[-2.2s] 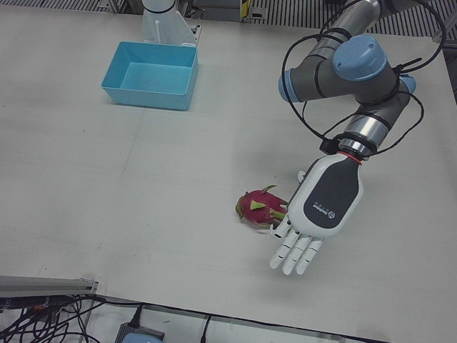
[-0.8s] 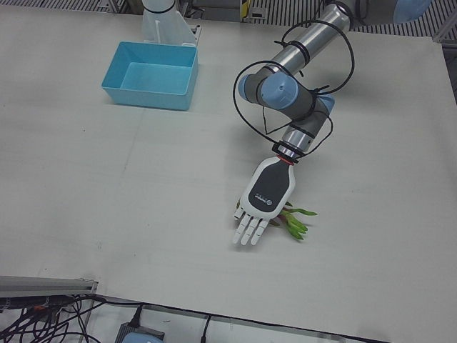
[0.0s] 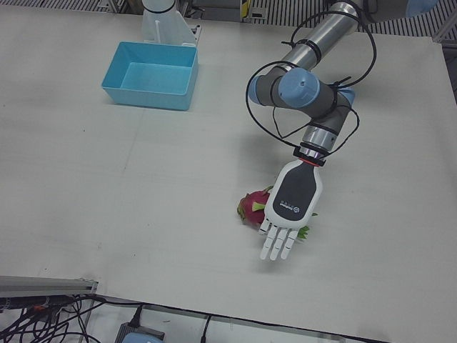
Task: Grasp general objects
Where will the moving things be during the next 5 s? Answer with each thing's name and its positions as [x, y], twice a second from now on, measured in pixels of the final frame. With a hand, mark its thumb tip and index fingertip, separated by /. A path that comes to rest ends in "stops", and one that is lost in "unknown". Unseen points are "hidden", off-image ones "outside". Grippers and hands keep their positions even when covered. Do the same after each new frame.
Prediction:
pink dragon fruit: [270, 210] [270, 209] [269, 208] [269, 206] [270, 203] [270, 199] [270, 198] [269, 196] [268, 195] [263, 199] [259, 202]
white five-fingered robot hand: [279, 188]/[260, 233] [275, 188]/[258, 232] [271, 188]/[256, 230] [269, 189]/[256, 228] [269, 189]/[258, 225] [270, 188]/[259, 222] [268, 186]/[258, 219] [267, 185]/[258, 215] [265, 182]/[255, 212] [262, 178]/[249, 212] [258, 174]/[242, 213]

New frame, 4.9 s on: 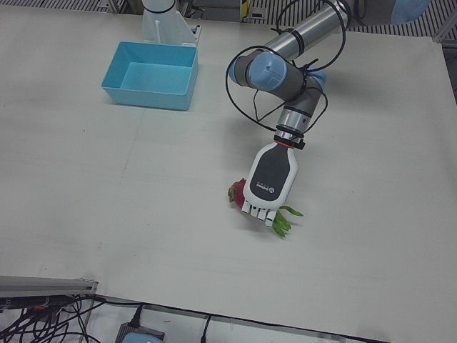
pink dragon fruit: [259, 202] [257, 202] [257, 202] [256, 202] [256, 202] [246, 195] [228, 183] [211, 170] [194, 154] [161, 103] [154, 77]
white five-fingered robot hand: [259, 174]/[244, 212] [255, 173]/[234, 215] [251, 177]/[231, 216] [250, 179]/[231, 217] [251, 179]/[233, 217] [244, 173]/[224, 209] [232, 161]/[204, 195] [222, 150]/[186, 180] [222, 139]/[173, 158] [187, 96]/[137, 101] [179, 73]/[129, 74]

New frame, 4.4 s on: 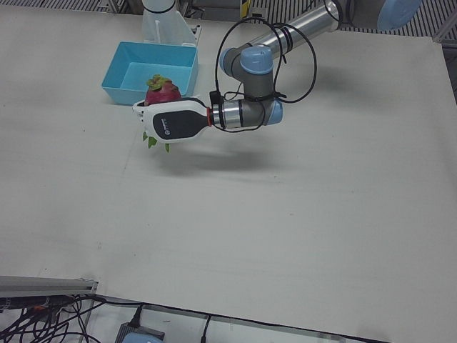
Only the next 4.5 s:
pink dragon fruit: [162, 106] [154, 80] [147, 54] [140, 33] [137, 31] [135, 28] hidden hidden hidden [147, 72]
white five-fingered robot hand: [188, 99]/[138, 104] [180, 76]/[130, 77] [173, 53]/[123, 50] [167, 34]/[116, 27] [169, 30]/[113, 23] [171, 26]/[110, 20] [162, 34]/[109, 31] [152, 44]/[109, 45] [221, 117]/[185, 125] [290, 190]/[262, 206]

